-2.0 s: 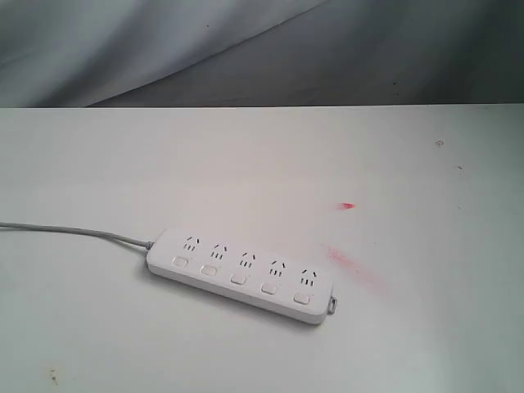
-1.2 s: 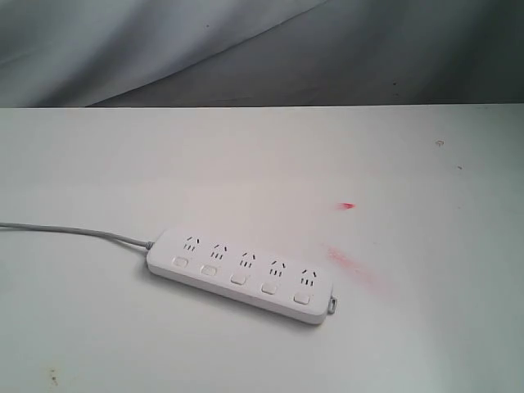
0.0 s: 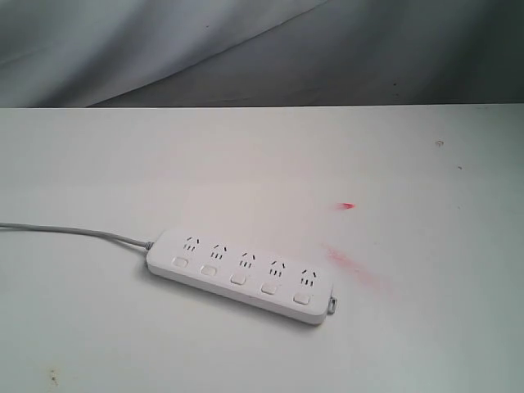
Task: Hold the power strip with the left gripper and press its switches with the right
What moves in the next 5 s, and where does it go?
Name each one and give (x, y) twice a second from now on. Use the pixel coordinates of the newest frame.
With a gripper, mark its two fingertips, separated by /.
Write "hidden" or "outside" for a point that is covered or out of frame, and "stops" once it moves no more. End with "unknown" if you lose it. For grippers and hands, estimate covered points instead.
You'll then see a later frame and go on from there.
robot's left gripper: outside (98, 253)/(98, 253) (153, 231)/(153, 231) (174, 246)/(174, 246) (175, 252)/(175, 252) stops
robot's right gripper: outside (424, 278)/(424, 278) (325, 252)/(325, 252) (319, 268)/(319, 268) (315, 274)/(315, 274) (291, 292)/(291, 292) (297, 295)/(297, 295) (299, 301)/(299, 301) (305, 297)/(305, 297) (306, 305)/(306, 305) (306, 307)/(306, 307)

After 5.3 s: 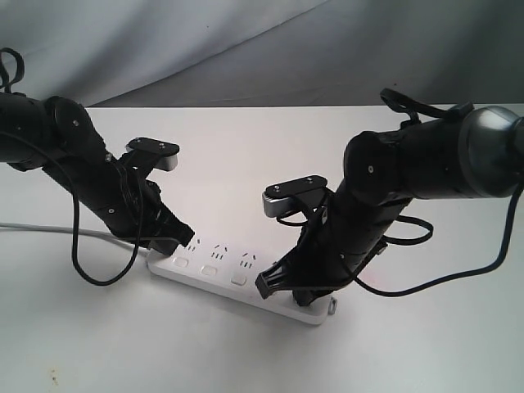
robot's right gripper: (306, 311)/(306, 311) (310, 305)/(310, 305) (310, 306)/(310, 306) (300, 281)/(300, 281) (298, 289)/(298, 289) (298, 295)/(298, 295) (301, 305)/(301, 305) (303, 308)/(303, 308) (304, 312)/(304, 312) (280, 281)/(280, 281) (267, 278)/(267, 278)

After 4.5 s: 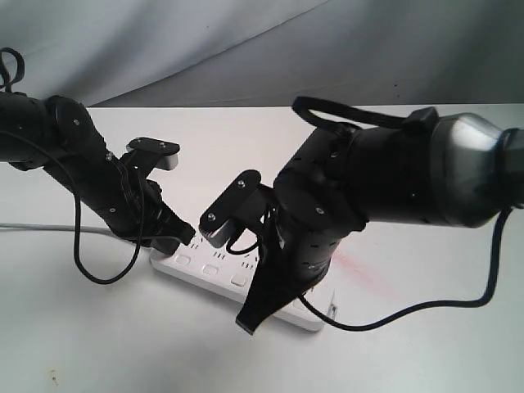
robot's left gripper: (177, 254)/(177, 254) (177, 254)/(177, 254) (177, 254)/(177, 254) (177, 254)/(177, 254) (177, 254)/(177, 254) (177, 254)/(177, 254) (177, 254)/(177, 254) (177, 254)/(177, 254) (185, 244)/(185, 244) (123, 162)/(123, 162) outside
robot's right gripper: (280, 281)/(280, 281) (267, 278)/(267, 278) (263, 294)/(263, 294) (238, 264)/(238, 264) (233, 274)/(233, 274) (232, 277)/(232, 277) (237, 284)/(237, 284) (245, 276)/(245, 276) (284, 201)/(284, 201) (434, 242)/(434, 242) outside

